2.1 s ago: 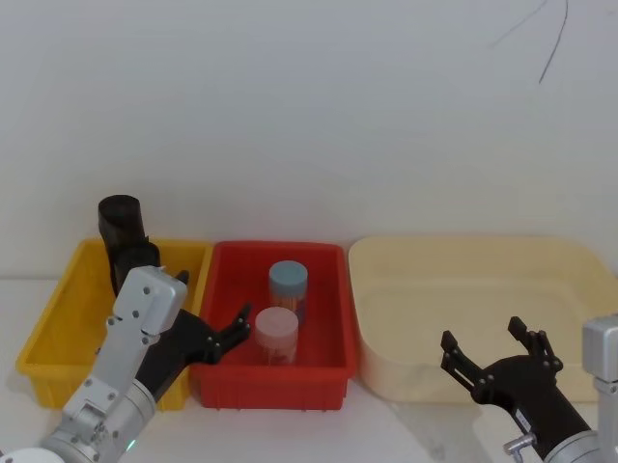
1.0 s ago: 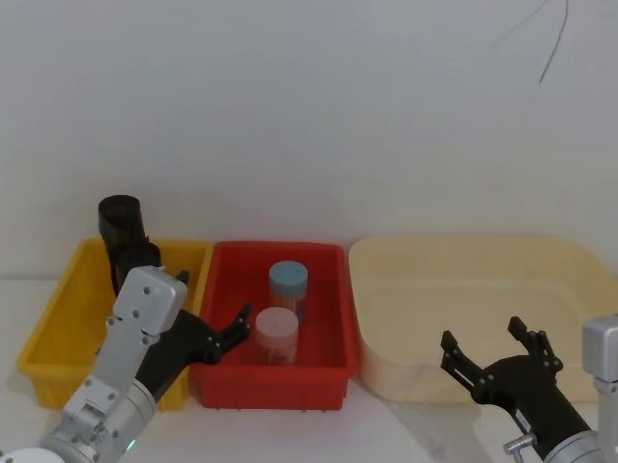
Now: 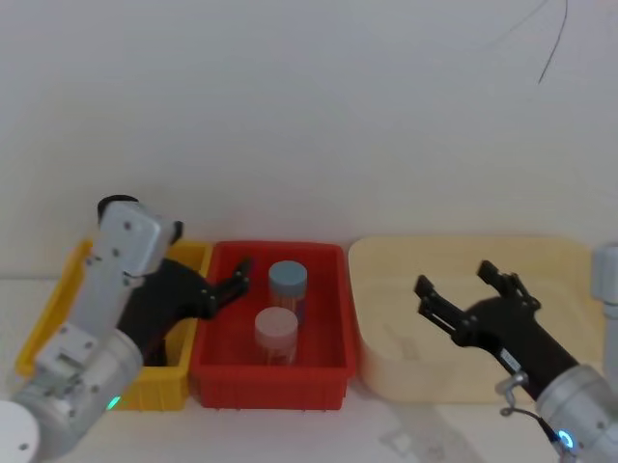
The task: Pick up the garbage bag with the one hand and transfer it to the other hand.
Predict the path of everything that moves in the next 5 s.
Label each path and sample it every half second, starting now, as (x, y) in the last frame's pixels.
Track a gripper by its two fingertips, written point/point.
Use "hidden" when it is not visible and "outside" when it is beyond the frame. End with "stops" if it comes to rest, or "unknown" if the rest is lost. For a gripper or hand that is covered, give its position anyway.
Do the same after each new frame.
robot's left gripper: (178, 225)/(243, 261) (59, 251)/(130, 284) (7, 268)/(78, 299) (44, 264)/(107, 295) (84, 259)/(140, 290) (110, 258)/(162, 289) (122, 257)/(172, 289) stops
robot's right gripper: (411, 277)/(472, 260) (315, 262)/(374, 241) (256, 276)/(315, 250) (234, 294)/(292, 264) (223, 303)/(278, 270) (224, 302)/(278, 270) (232, 302)/(285, 271) (241, 319)/(290, 288) (252, 319)/(301, 289) (249, 323)/(296, 293) (245, 324)/(292, 293)

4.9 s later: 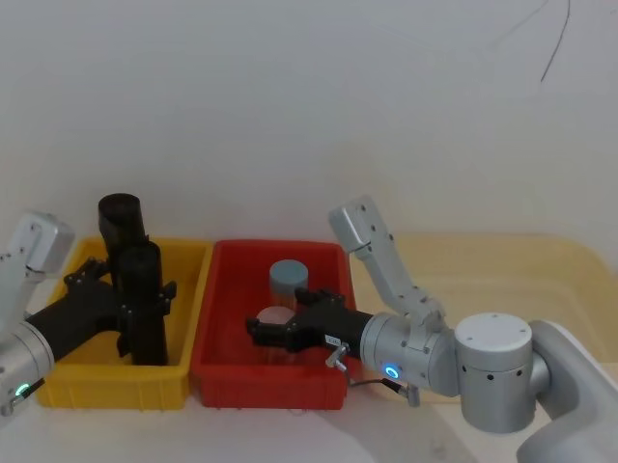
black garbage bag roll: (144, 306) (144, 306) (144, 306) (140, 304) (138, 303) (137, 302) (136, 290) (132, 223) (151, 129) (209, 80) (273, 74)
toothpick jar with pink lid: (277, 338) (277, 338) (277, 338) (275, 338) (273, 338) (273, 338) (271, 329) (272, 277) (316, 197) (389, 149) (441, 150)
robot's left gripper: (125, 257)/(176, 288) (125, 257)/(176, 288) (126, 257)/(174, 287) (136, 263)/(165, 280) (138, 264)/(163, 279) (138, 264)/(163, 279) (137, 257)/(162, 273) (127, 180)/(155, 197) (146, 81)/(176, 101) (212, 29)/(240, 51) (274, 31)/(298, 50)
robot's right gripper: (245, 323)/(292, 292) (245, 331)/(292, 300) (245, 336)/(290, 305) (251, 332)/(281, 311) (251, 332)/(281, 311) (251, 332)/(281, 311) (248, 327)/(278, 305) (244, 263)/(276, 240) (293, 173)/(329, 152) (374, 125)/(414, 107) (418, 132)/(460, 116)

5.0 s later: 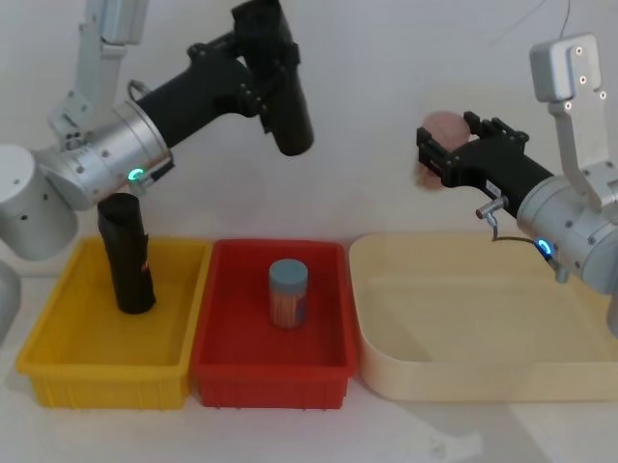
black garbage bag roll: (273, 74) (316, 103) (340, 130) (355, 138) (358, 140) stops
toothpick jar with pink lid: (441, 150) (455, 178) (474, 212) (471, 291) (476, 289) (482, 287) stops
robot's left gripper: (274, 31)/(298, 50) (316, 63)/(337, 79) (341, 90)/(361, 105) (356, 98)/(376, 112) (361, 101)/(381, 115) stops
robot's right gripper: (418, 132)/(460, 116) (431, 160)/(471, 146) (458, 174)/(498, 161) (465, 180)/(522, 165) (464, 182)/(525, 165) (420, 178)/(479, 155) (369, 176)/(425, 150) (349, 180)/(403, 151) (337, 182)/(390, 152) (331, 176)/(379, 149) (338, 168)/(366, 152)

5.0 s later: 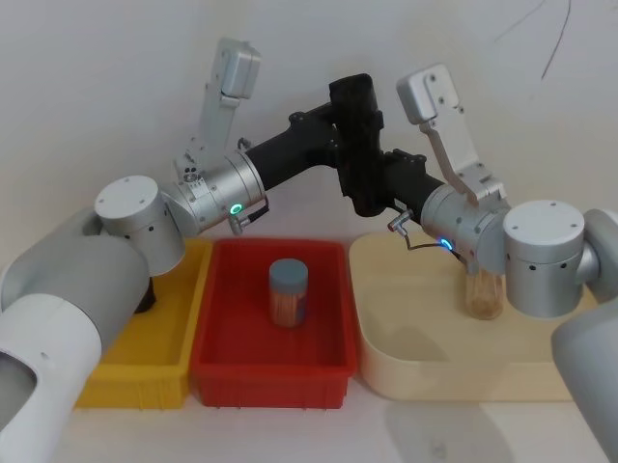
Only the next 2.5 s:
black garbage bag roll: (359, 145) (359, 145) (372, 142) (436, 181) (482, 266) (486, 332)
toothpick jar with pink lid: (484, 287) (484, 287) (484, 287) (485, 287) (492, 288) (503, 288)
robot's left gripper: (363, 103)/(383, 117) (363, 103)/(384, 117) (354, 97)/(392, 123) stops
robot's right gripper: (338, 168)/(366, 152) (337, 167)/(366, 152) (350, 165)/(378, 150) (416, 168)/(447, 155) (487, 185)/(546, 169) (519, 193)/(584, 177)

